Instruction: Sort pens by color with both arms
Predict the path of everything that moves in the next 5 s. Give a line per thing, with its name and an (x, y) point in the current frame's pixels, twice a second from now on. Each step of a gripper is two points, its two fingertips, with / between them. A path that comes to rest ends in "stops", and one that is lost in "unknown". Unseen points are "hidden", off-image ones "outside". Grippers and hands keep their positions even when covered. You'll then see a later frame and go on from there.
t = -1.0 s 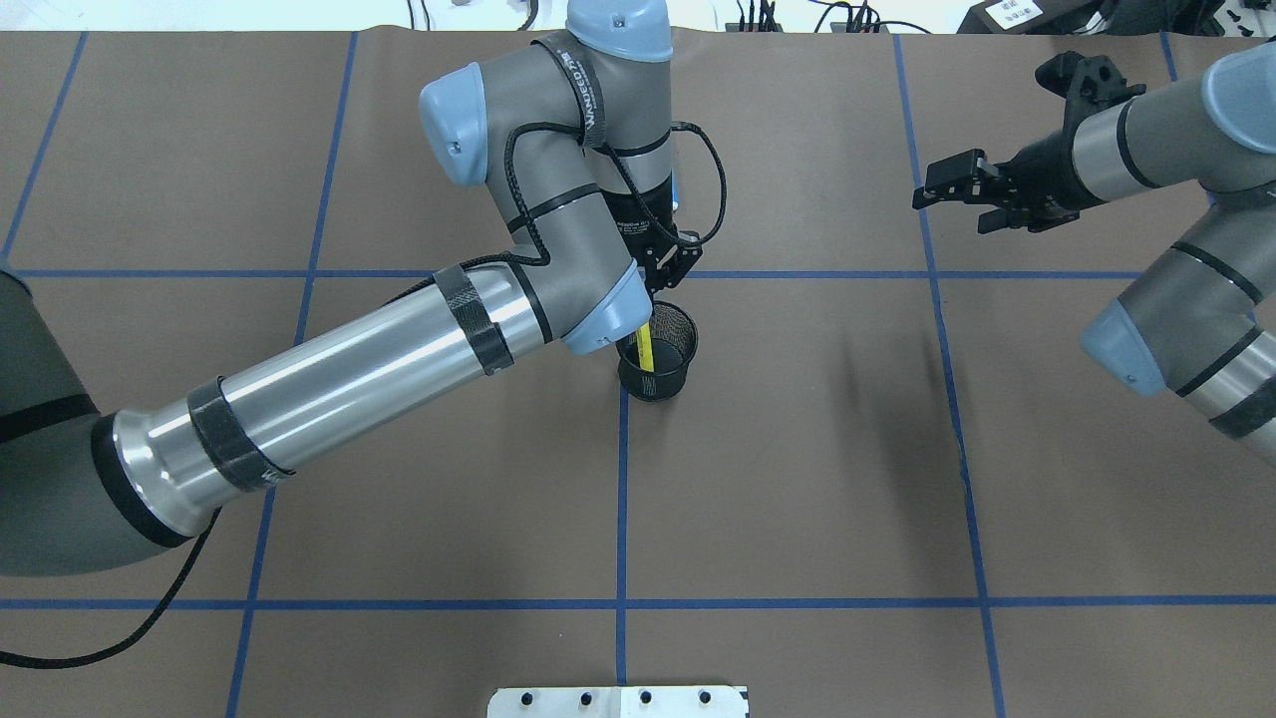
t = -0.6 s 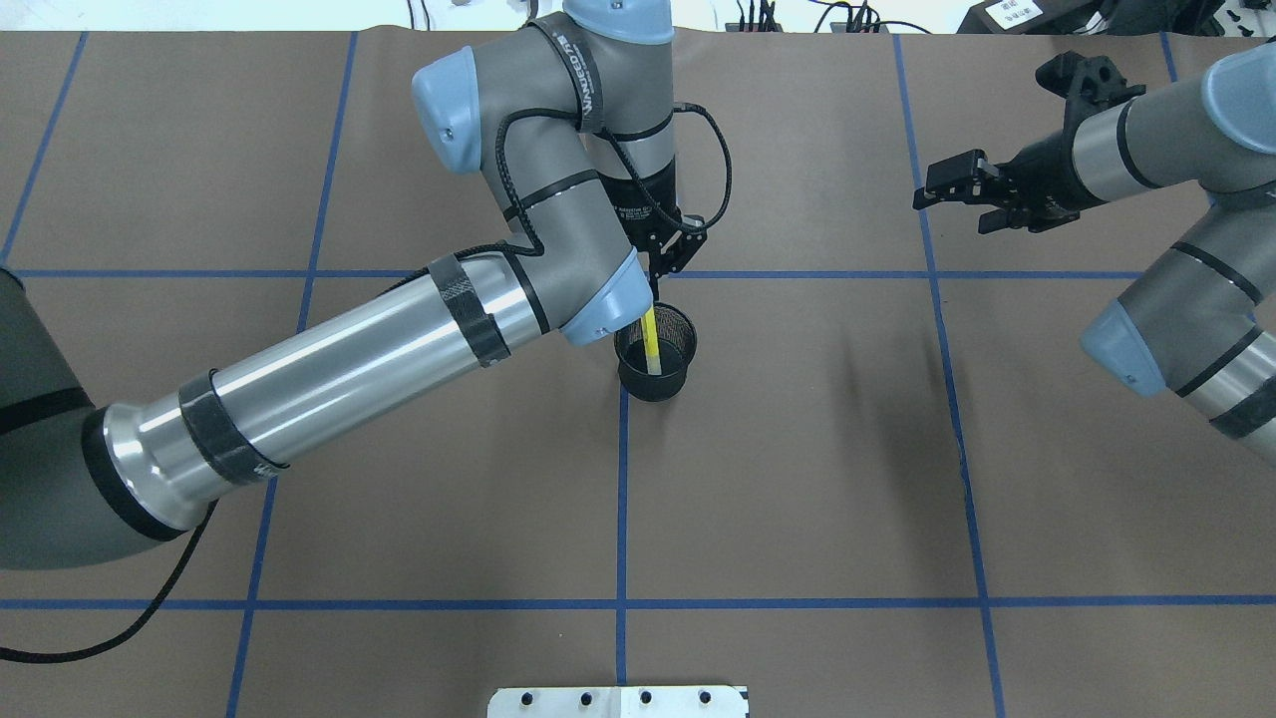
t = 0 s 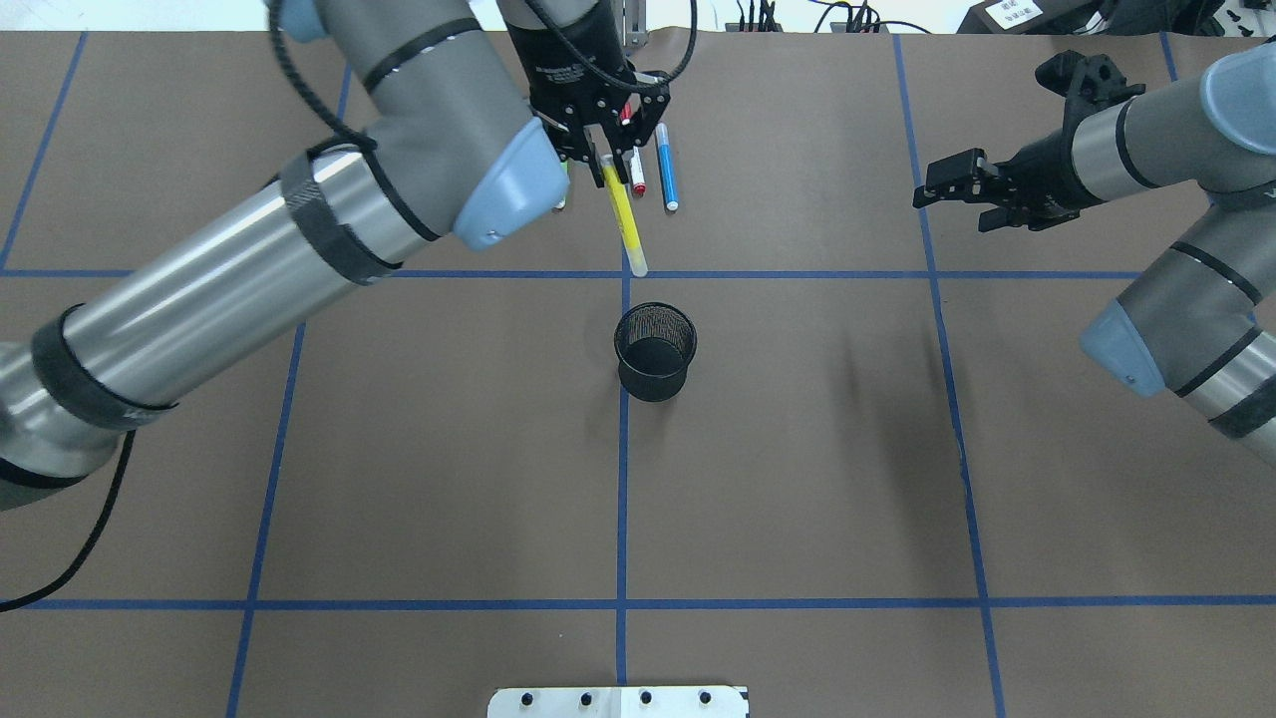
yellow marker pen: (624, 215) hidden hidden hidden (504, 152) (521, 150) stops
robot's left gripper: (606, 184)/(624, 180) (493, 90)/(509, 87) (436, 35)/(449, 29) (464, 91)/(475, 85) (460, 116)/(481, 104) (441, 182)/(503, 165) (260, 219)/(334, 223) outside/(69, 287) outside/(8, 305) stops
robot's right gripper: (915, 202)/(975, 224) (917, 197)/(977, 219) (919, 194)/(979, 217) (923, 193)/(984, 215) (924, 193)/(985, 216) (936, 202)/(997, 223) (1039, 196)/(1103, 209) (1220, 207)/outside outside outside outside

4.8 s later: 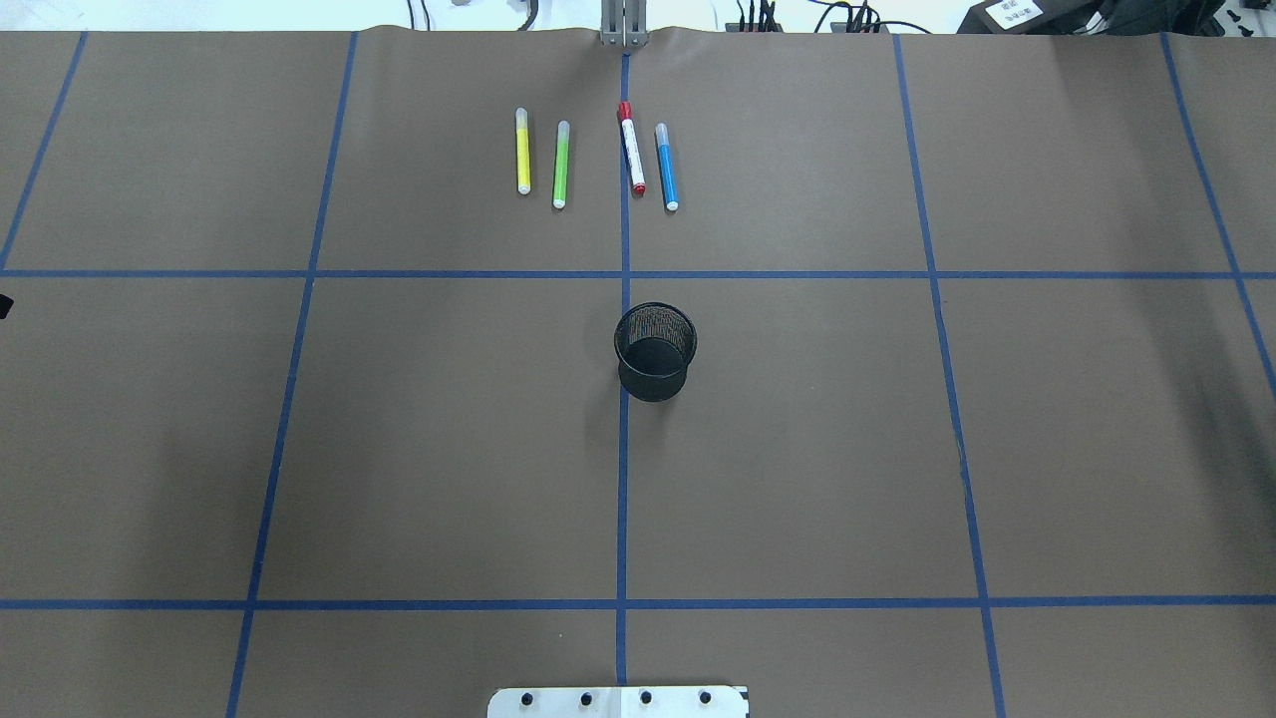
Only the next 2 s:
robot's left gripper: outside/(5, 314) outside/(2, 311) outside outside outside

